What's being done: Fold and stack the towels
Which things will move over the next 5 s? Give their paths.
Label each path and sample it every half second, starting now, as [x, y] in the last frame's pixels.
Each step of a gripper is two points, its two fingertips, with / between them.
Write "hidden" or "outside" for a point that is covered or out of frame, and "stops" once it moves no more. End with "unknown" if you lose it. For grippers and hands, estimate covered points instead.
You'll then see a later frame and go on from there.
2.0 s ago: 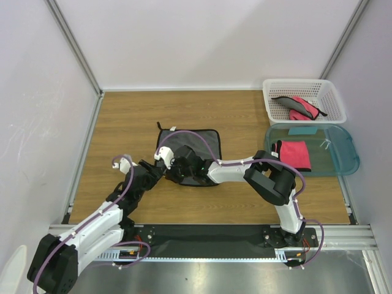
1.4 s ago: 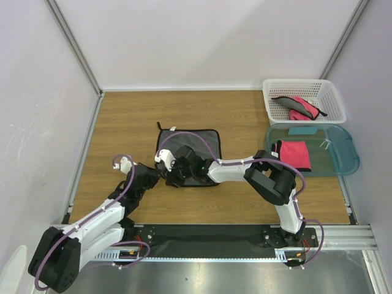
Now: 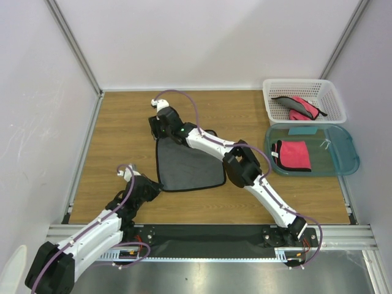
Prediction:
grey and yellow towel: [190, 160] [190, 160] [190, 160] [190, 160] [187, 159] [183, 157] [186, 157] [192, 158] [195, 158] [197, 159] [199, 161]
robot's left gripper: [162, 186]/[162, 186] [162, 185]/[162, 185] [162, 185]/[162, 185] [162, 185]/[162, 185] [159, 185]/[159, 185] [154, 177]/[154, 177] [167, 171]/[167, 171] [184, 172]/[184, 172] [194, 172]/[194, 172] [201, 175]/[201, 175] [207, 177]/[207, 177]
robot's right gripper: [153, 134]/[162, 130] [153, 139]/[160, 136] [155, 137]/[161, 135] [157, 139]/[161, 137] [157, 137]/[157, 137] [153, 128]/[153, 128] [159, 120]/[159, 120] [177, 124]/[177, 124] [185, 120]/[185, 120] [197, 126]/[197, 126] [201, 130]/[201, 130]

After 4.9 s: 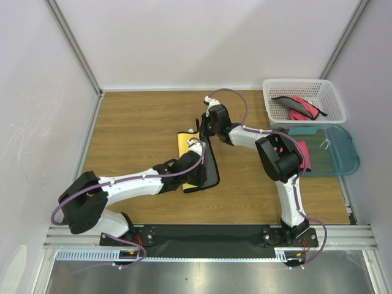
robot's left gripper: [206, 178]/[206, 178] [208, 177]/[208, 177] [209, 178]/[209, 178] [210, 178]/[210, 178] [210, 177]/[210, 177] [204, 178]/[204, 178] [197, 176]/[197, 176] [199, 179]/[199, 179] [204, 186]/[204, 186] [208, 184]/[208, 184] [208, 185]/[208, 185]
robot's right gripper: [200, 130]/[200, 130] [202, 129]/[202, 129] [205, 131]/[205, 131] [206, 134]/[211, 133] [213, 141]/[218, 141] [215, 162]/[218, 162] [209, 173]/[211, 173] [210, 174]/[211, 174] [210, 174]/[210, 174] [210, 174]/[211, 174] [212, 182]/[214, 181]

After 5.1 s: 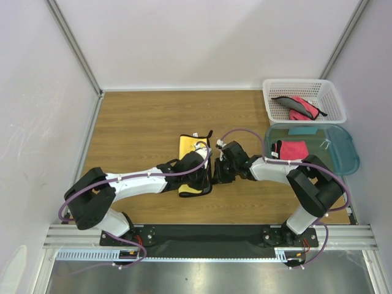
robot's left gripper: [208, 185]/[208, 185] [209, 186]/[209, 186] [208, 188]/[208, 188] [205, 188]/[209, 190] [194, 172]/[206, 176] [194, 183]/[203, 187] [197, 188]/[206, 194] [199, 190]/[207, 196] [201, 192]/[209, 197] [203, 191]/[210, 197] [196, 176]/[208, 184]
robot's right gripper: [212, 183]/[213, 183] [208, 186]/[209, 186] [212, 186]/[213, 186] [214, 182]/[216, 182] [211, 157]/[216, 157] [203, 132]/[210, 132] [207, 133]/[214, 133] [206, 136]/[212, 136] [208, 135]/[208, 135] [207, 132]/[208, 132] [203, 133]/[210, 133]

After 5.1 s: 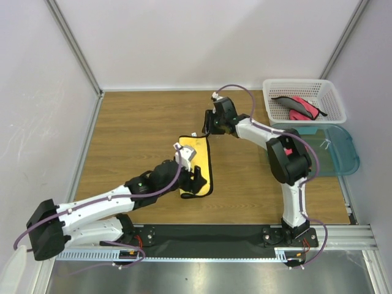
robot's left gripper: [193, 174]/[206, 181] [187, 183]/[191, 184] [187, 195]/[189, 195] [191, 195]/[193, 195] [177, 194]/[180, 194] [169, 193]/[172, 193] [176, 184]/[179, 184] [195, 185]/[197, 186] [198, 198]/[199, 198] [198, 201]/[199, 202] [194, 184]/[196, 185]
robot's right gripper: [203, 132]/[209, 132] [186, 145]/[191, 144] [186, 151]/[190, 150] [187, 151]/[191, 151] [190, 160]/[194, 159] [196, 175]/[199, 174] [199, 155]/[203, 155] [201, 143]/[204, 143] [204, 142]/[206, 142] [204, 142]/[206, 142] [204, 138]/[206, 139]

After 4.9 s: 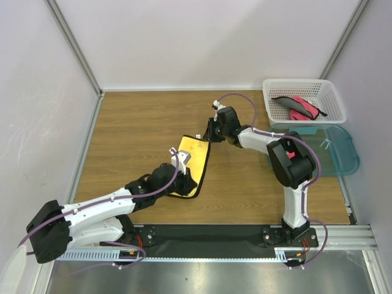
robot's left gripper: [195, 183]/[197, 184] [194, 194]/[196, 195] [190, 183]/[196, 185] [168, 169]/[180, 167] [170, 183]/[175, 182] [165, 167]/[170, 166] [168, 151]/[173, 151] [166, 147]/[173, 146] [150, 166]/[161, 162] [156, 167]/[163, 164] [158, 167]/[167, 163]
robot's right gripper: [204, 138]/[206, 138] [204, 140]/[206, 141] [205, 141]/[207, 141] [206, 136]/[211, 136] [203, 142]/[206, 141] [211, 144]/[213, 144] [226, 160]/[227, 160] [218, 170]/[221, 169] [192, 154]/[194, 153] [190, 155]/[192, 155] [195, 159]/[197, 158]

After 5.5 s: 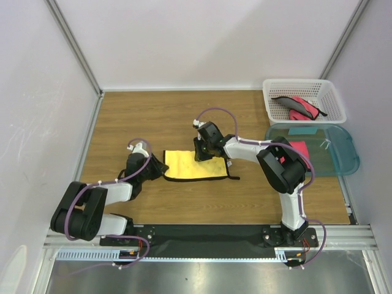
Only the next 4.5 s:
grey and yellow towel: [195, 165] [193, 166] [186, 164] [189, 164] [191, 164] [195, 165] [196, 165] stops
robot's left gripper: [165, 168]/[167, 167] [161, 167]/[161, 167] [159, 158]/[159, 158] [179, 160]/[179, 160] [188, 159]/[188, 159] [195, 157]/[195, 157] [205, 163]/[205, 163] [210, 167]/[210, 167] [211, 167]/[211, 167] [214, 167]/[214, 167]
robot's right gripper: [196, 159]/[197, 159] [196, 159]/[197, 159] [202, 166]/[203, 165] [199, 170]/[200, 170] [205, 159]/[206, 159] [212, 162]/[213, 162] [212, 165]/[213, 165] [217, 164]/[218, 164] stops

